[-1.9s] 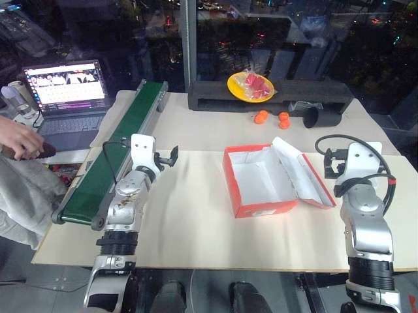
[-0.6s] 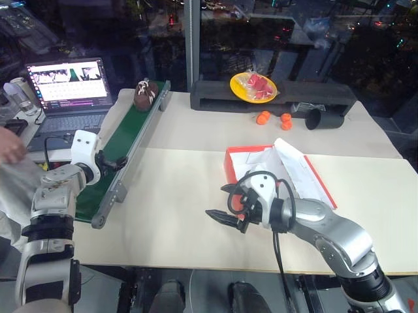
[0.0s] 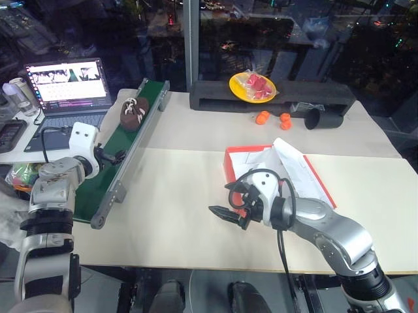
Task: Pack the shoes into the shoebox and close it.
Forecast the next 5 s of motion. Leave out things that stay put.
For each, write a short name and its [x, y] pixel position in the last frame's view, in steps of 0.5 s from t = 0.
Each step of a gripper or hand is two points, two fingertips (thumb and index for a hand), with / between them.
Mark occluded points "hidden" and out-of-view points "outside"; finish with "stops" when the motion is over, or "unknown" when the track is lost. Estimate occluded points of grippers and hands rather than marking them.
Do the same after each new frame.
brown shoe: [135, 113] [123, 131] [120, 147] [157, 139] [194, 130] [224, 125] [261, 135] [277, 186] [276, 188] hidden hidden
red shoebox with hinged lid: [274, 179] [274, 179] [274, 179] [274, 179] [274, 179] [274, 179] [275, 180] [276, 185] [279, 185] [282, 186] [283, 187]
left gripper: [99, 145]/[125, 153] [97, 152]/[124, 159] [107, 154]/[127, 163] [144, 149]/[164, 159] [181, 143]/[200, 154] [209, 138]/[230, 152] [210, 157]/[227, 175] [212, 161]/[230, 178] [199, 157]/[218, 173] [149, 150]/[172, 159] [108, 145]/[135, 148]
right gripper: [208, 207]/[224, 186] [209, 205]/[225, 184] [210, 200]/[228, 180] [213, 169]/[228, 154] [216, 139]/[227, 128] [222, 120]/[230, 112] [260, 132]/[267, 124] [273, 180]/[280, 170] [261, 183]/[270, 169] [231, 189]/[244, 172] [207, 194]/[223, 173]

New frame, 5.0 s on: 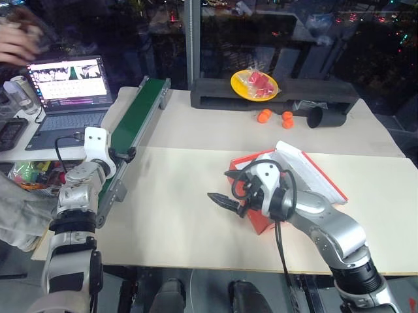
brown shoe: [27, 33] [146, 70] [145, 86] [139, 102] [129, 119] [119, 138] [119, 144] [147, 133] [193, 115] [220, 107] [230, 120]
left gripper: [108, 145]/[135, 148] [111, 148]/[137, 153] [109, 148]/[136, 153] [106, 148]/[133, 153] [99, 135]/[126, 142] [102, 144]/[128, 150] [107, 148]/[125, 153] [136, 137]/[151, 142] [183, 120]/[196, 125] [209, 112]/[221, 118] [219, 125]/[230, 129]
right gripper: [207, 194]/[223, 173] [205, 194]/[222, 173] [205, 191]/[222, 172] [205, 189]/[223, 170] [205, 187]/[223, 169] [205, 185]/[224, 167] [206, 183]/[225, 167] [213, 161]/[230, 147] [223, 126]/[238, 115] [229, 104]/[243, 95] [230, 98]/[243, 95]
human hand on the left: [38, 31]/[39, 51] [150, 57]/[157, 70] outside outside outside outside outside outside outside outside outside

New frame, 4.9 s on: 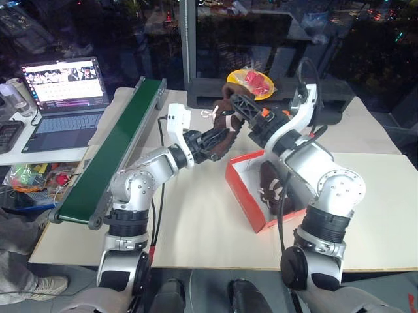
brown shoe: [229, 121] [234, 119] [257, 115] [281, 111] [264, 162] [255, 188] [259, 189] [263, 189] stops
red shoebox with hinged lid: [278, 186] [278, 186] [278, 186] [278, 186] [279, 187] [280, 188] [283, 189] [287, 188] [281, 184] [277, 180] [277, 181]
left gripper: [217, 125]/[229, 130] [223, 122]/[234, 127] [224, 139]/[235, 147] [225, 156]/[236, 167] [231, 161]/[241, 173] [234, 162]/[243, 175] [235, 163]/[244, 176] [236, 165]/[244, 179] [240, 167]/[247, 181] [243, 167]/[250, 182] [241, 164]/[249, 180]
right gripper: [231, 96]/[244, 93] [227, 109]/[240, 103] [252, 109]/[264, 103] [277, 110]/[288, 102] [257, 158]/[265, 149] [245, 181]/[252, 169] [261, 166]/[271, 155] [316, 161]/[327, 156] [314, 181]/[322, 174] [315, 197]/[320, 189] [318, 193]/[324, 188]
human hand on the left: outside outside outside outside outside outside outside outside outside [121, 131]/[57, 165] [155, 140]/[35, 150]

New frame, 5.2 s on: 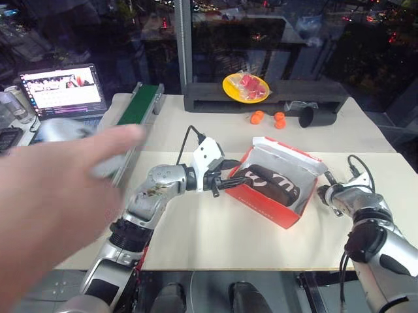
brown shoe: [275, 183] [250, 187] [255, 184] [260, 181] [253, 187] [249, 190] [250, 189] [249, 186] hidden hidden hidden
brown shoe: [262, 186] [232, 186] [239, 183] [245, 181] [237, 187] [233, 190] [235, 190] [236, 190] hidden hidden hidden
red shoebox with hinged lid: [276, 182] [257, 183] [260, 180] [262, 179] [256, 182] [254, 184] [256, 178] [260, 163] [234, 184] [236, 185] [238, 185]
left gripper: [241, 163]/[248, 179] [236, 161]/[243, 177] [236, 161]/[243, 177] [238, 161]/[244, 177] [239, 161]/[246, 177] [241, 161]/[248, 177] [241, 160]/[248, 176] [242, 158]/[248, 174] [200, 166]/[206, 182] [194, 164]/[201, 179] [185, 143]/[197, 155]
right gripper: [317, 190]/[323, 186] [284, 203]/[289, 196] [290, 201]/[296, 195] [298, 199]/[305, 194] [300, 199]/[307, 194] [301, 193]/[307, 190] [305, 166]/[311, 161] [317, 124]/[323, 115] [259, 173]/[266, 170] [243, 181]/[250, 178] [277, 143]/[283, 137]
human hand on the left: [143, 131]/[23, 150] outside [40, 169]/[3, 218] [57, 149]/[8, 195] [103, 133]/[20, 161] [154, 131]/[41, 136] [182, 138]/[74, 121] outside outside outside outside

